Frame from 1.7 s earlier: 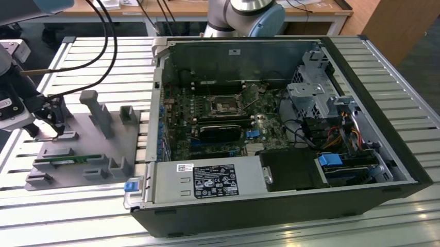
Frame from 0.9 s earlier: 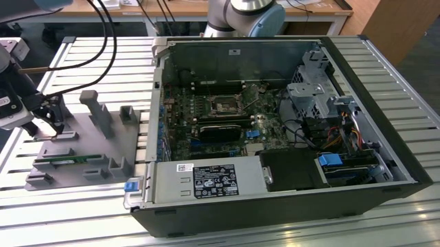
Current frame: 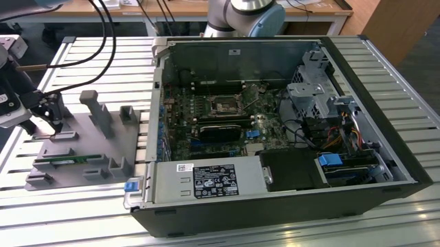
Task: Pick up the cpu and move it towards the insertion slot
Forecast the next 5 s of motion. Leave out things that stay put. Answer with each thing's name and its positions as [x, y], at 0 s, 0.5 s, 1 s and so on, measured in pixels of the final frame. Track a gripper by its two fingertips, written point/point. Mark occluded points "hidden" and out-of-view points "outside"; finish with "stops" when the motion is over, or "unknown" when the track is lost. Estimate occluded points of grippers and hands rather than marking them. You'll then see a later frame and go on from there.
silver square CPU: [44, 128] [43, 127] [42, 127] [42, 126] [41, 125] [40, 124] [39, 123] [38, 122] [37, 120] [35, 119] [34, 117]
gripper: [57, 129]/[35, 131] [56, 128]/[34, 130] [56, 128]/[33, 129] [56, 127]/[33, 129] [55, 127]/[32, 128] [54, 125]/[31, 127] [53, 124]/[30, 126] [52, 123]/[28, 125] [50, 121]/[27, 123] [49, 120]/[25, 122] [48, 118]/[24, 120]

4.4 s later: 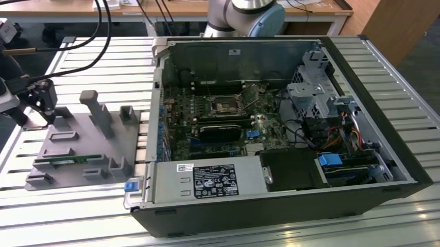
silver square CPU: [36, 119] [34, 118] [33, 116] [31, 114] [29, 113] [27, 111] [25, 109] [24, 107] [22, 105] [19, 103] [17, 101]
gripper: [50, 120]/[26, 122] [48, 119]/[24, 120] [47, 117]/[22, 119] [45, 115]/[20, 117] [43, 113]/[18, 115] [42, 111]/[16, 113] [40, 110]/[15, 111] [38, 108]/[13, 109] [37, 106]/[11, 107] [35, 104]/[9, 106] [33, 102]/[7, 103]

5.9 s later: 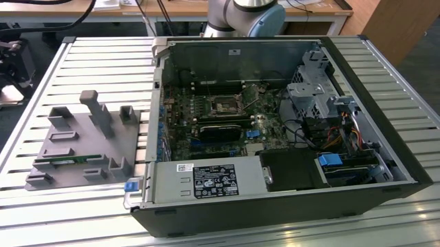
silver square CPU: [11, 95] [5, 86] [1, 80] [0, 75] [0, 75] [0, 74] [3, 74] [6, 74] [9, 73] stops
gripper: [27, 95]/outside [21, 88]/outside [13, 78]/outside [9, 74]/outside [9, 74]/outside [14, 73]/outside [19, 73]/outside [22, 73]/outside [24, 73]/outside [27, 73]/outside [28, 73]/outside

